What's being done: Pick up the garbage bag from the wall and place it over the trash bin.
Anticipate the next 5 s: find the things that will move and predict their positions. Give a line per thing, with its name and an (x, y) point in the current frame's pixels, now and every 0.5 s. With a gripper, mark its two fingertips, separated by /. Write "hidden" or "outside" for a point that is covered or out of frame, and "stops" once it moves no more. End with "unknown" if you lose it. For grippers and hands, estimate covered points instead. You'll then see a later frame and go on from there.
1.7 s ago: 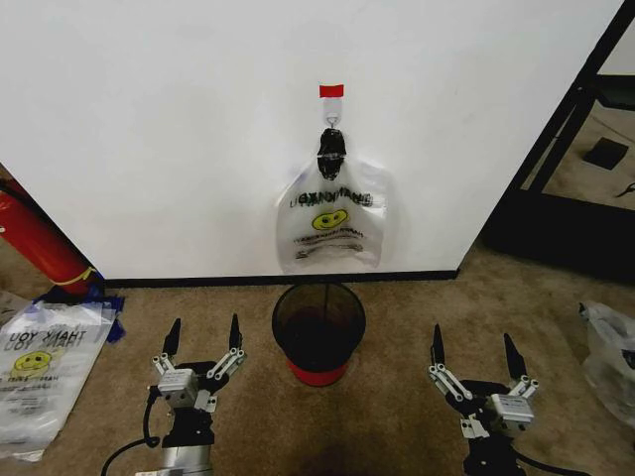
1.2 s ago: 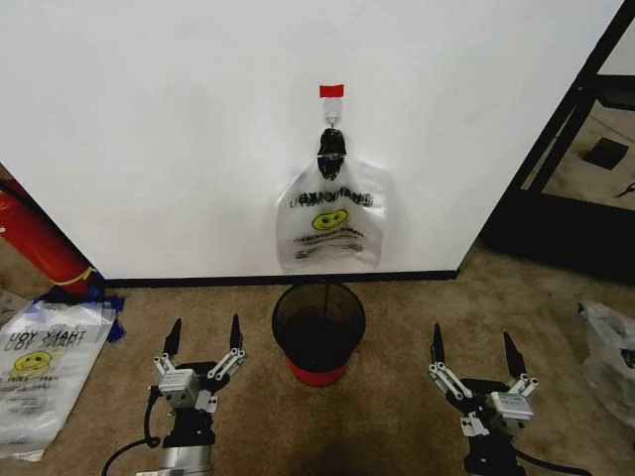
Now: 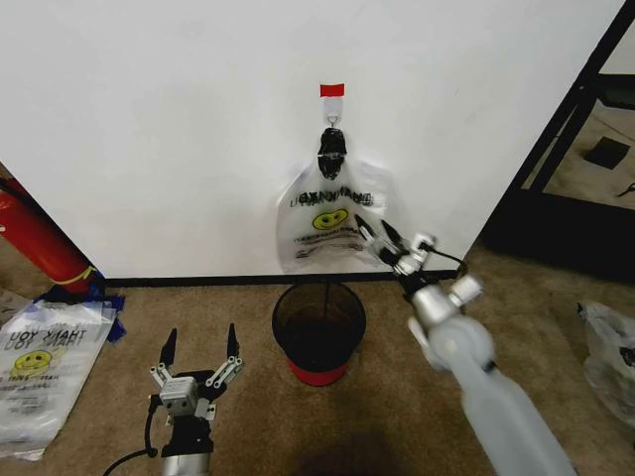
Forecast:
clear plastic bag with blue handles: (332, 216) (332, 216) (332, 216) (332, 216) (332, 218) (332, 219) (332, 223) (332, 230) (332, 236) (338, 250) (339, 258)
robot's left gripper: (178, 331)/(230, 326) (170, 334)/(224, 328) (163, 331)/(219, 325) (164, 330)/(219, 323) (163, 330)/(218, 323) (162, 329)/(218, 323) (169, 329)/(225, 323) stops
robot's right gripper: (379, 221)/(359, 217) (342, 185)/(324, 177) (335, 173)/(317, 164) (334, 164)/(326, 160) (334, 164)/(334, 164) (335, 195)/(335, 195) (342, 241)/(342, 241) (352, 285)/(352, 285) (348, 314)/(348, 314) (348, 345)/(348, 345) (349, 371)/(349, 371)

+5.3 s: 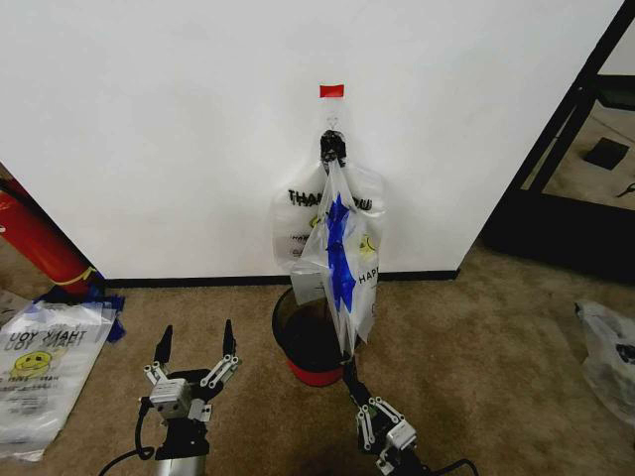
clear plastic bag with blue handles: (339, 259) (337, 244) (338, 238) (338, 237) (338, 237) (339, 239) (339, 239) (334, 239) (331, 241) (327, 242) (324, 243)
robot's left gripper: (173, 328)/(227, 322) (186, 322)/(239, 319) (262, 276)/(311, 288) (316, 245)/(356, 263) (329, 257)/(362, 273) (329, 261)/(344, 268) (340, 255)/(340, 255) (309, 241)/(309, 241) (309, 246)/(309, 246) (319, 250)/(319, 250) (317, 247)/(317, 247)
robot's right gripper: (348, 376)/(348, 376) (365, 320)/(365, 320) (375, 292)/(375, 292) (374, 301)/(374, 301) (377, 303)/(377, 303) (376, 303)/(376, 303) (376, 304)/(376, 304) (385, 304)/(385, 304) (411, 288)/(388, 294) (407, 250)/(369, 268) (360, 240)/(332, 258)

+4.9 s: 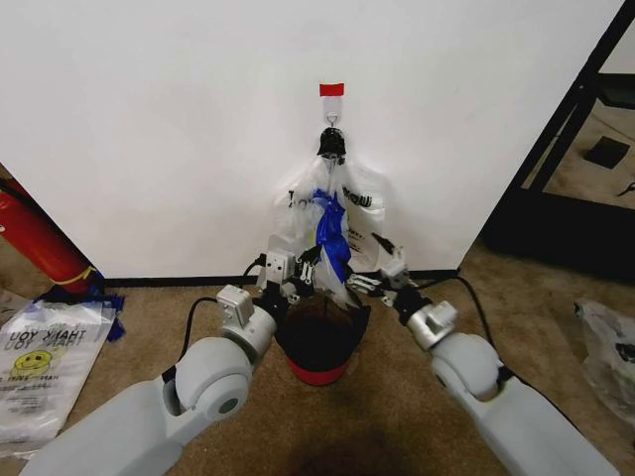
clear plastic bag with blue handles: (324, 243) (324, 243) (328, 244) (330, 262) (331, 280) (332, 297) (341, 290) (327, 290) (323, 297) (322, 306) (323, 318)
robot's left gripper: (317, 247)/(318, 247) (317, 246)/(317, 246) (312, 241)/(312, 241) (288, 249)/(289, 249) (271, 284)/(271, 284) (267, 273)/(267, 273) (284, 268)/(284, 268) (262, 269)/(262, 269) (258, 300)/(258, 300) (257, 328)/(257, 328) (251, 341)/(251, 341)
robot's right gripper: (368, 238)/(339, 257) (341, 243)/(325, 253) (344, 245)/(344, 245) (375, 259)/(375, 259) (386, 292)/(386, 293) (396, 285)/(396, 285) (409, 265)/(409, 265) (383, 279)/(383, 279) (375, 301)/(375, 301) (372, 330)/(372, 330) (392, 343)/(392, 343)

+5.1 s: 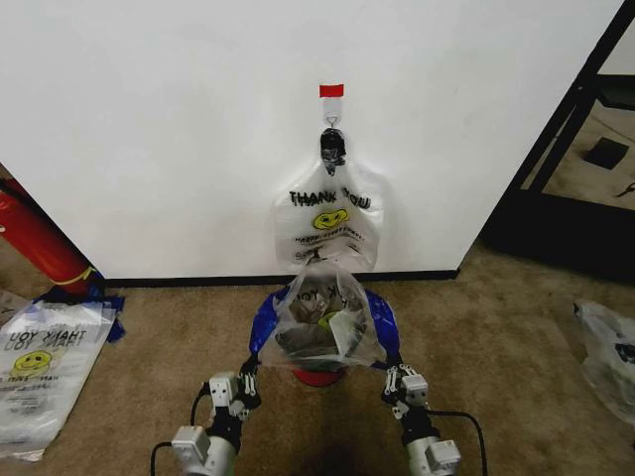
robot's left gripper: (255, 354)/(255, 354) (254, 364)/(254, 364) (262, 359)/(262, 359) (264, 356)/(264, 356) (265, 357)/(270, 357) (250, 360)/(276, 362) (231, 365)/(272, 365) (237, 337)/(278, 338) (269, 296)/(309, 304) (263, 301)/(301, 308) (265, 280)/(301, 287)
robot's right gripper: (389, 345)/(388, 345) (387, 348)/(386, 348) (384, 340)/(384, 340) (383, 336)/(383, 336) (378, 331)/(377, 331) (401, 331)/(381, 333) (412, 331)/(378, 335) (405, 329)/(374, 333) (405, 315)/(378, 322) (412, 305)/(392, 309) (407, 270)/(377, 282)

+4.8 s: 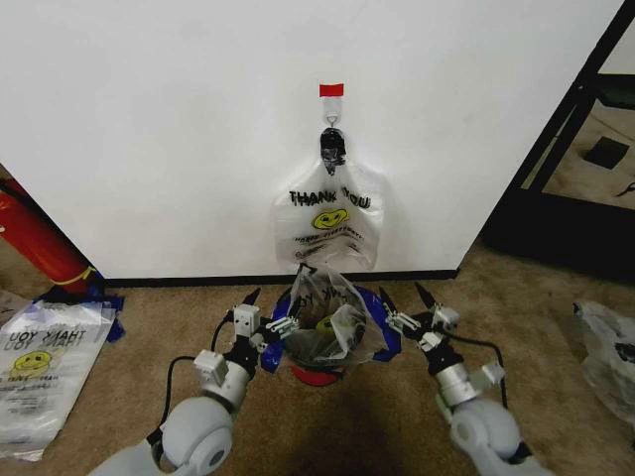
clear plastic bag with blue handles: (328, 321) (328, 321) (327, 321) (328, 322) (328, 322) (326, 321) (326, 321) (327, 325) (323, 315) (306, 304) (287, 300)
black and red trash bin: (319, 332) (319, 332) (319, 332) (320, 333) (320, 334) (319, 332) (319, 332) (320, 335) (314, 323) (296, 313) (278, 314)
robot's left gripper: (262, 289)/(299, 297) (267, 275)/(298, 285) (257, 265)/(280, 269) (266, 281)/(282, 285) (277, 291)/(286, 294) (282, 284)/(287, 286) (274, 285)/(294, 292) (285, 296)/(292, 298) (285, 290)/(285, 290) (250, 302)/(250, 302) (242, 305)/(242, 304)
robot's right gripper: (413, 281)/(383, 288) (391, 261)/(365, 277) (391, 260)/(365, 272) (392, 263)/(366, 277) (393, 269)/(366, 284) (394, 271)/(367, 286) (395, 273)/(368, 288) (396, 273)/(369, 288) (398, 274)/(371, 288) (408, 273)/(379, 282) (415, 278)/(385, 284)

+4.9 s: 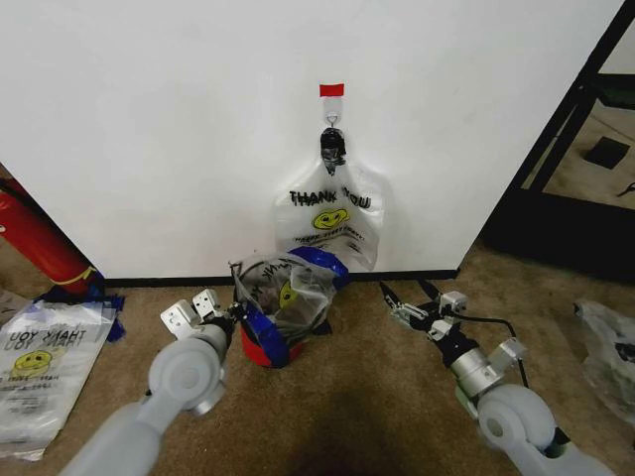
clear plastic bag with blue handles: (288, 299) (284, 304) (282, 310) (288, 316) (284, 321) stops
black and red trash bin: (279, 312) (277, 319) (276, 325) (282, 331) (276, 334) (275, 334) (275, 334) (276, 334) (277, 334) (280, 336) (283, 337)
robot's left gripper: (239, 303)/(239, 303) (243, 321)/(244, 321) (244, 336)/(245, 336) (240, 328)/(246, 321) (204, 331)/(226, 307) (207, 299)/(245, 282) (217, 288)/(257, 275) (223, 287)/(263, 275) (220, 288)/(260, 275) (220, 293)/(258, 278) (225, 285)/(265, 274)
robot's right gripper: (414, 277)/(384, 284) (415, 282)/(384, 288) (412, 286)/(381, 292) (413, 286)/(381, 291) (407, 289)/(374, 292) (392, 306)/(354, 307) (342, 304)/(304, 309) (338, 318)/(301, 318) (321, 328)/(301, 325) (313, 329)/(312, 329) (331, 318)/(330, 318)

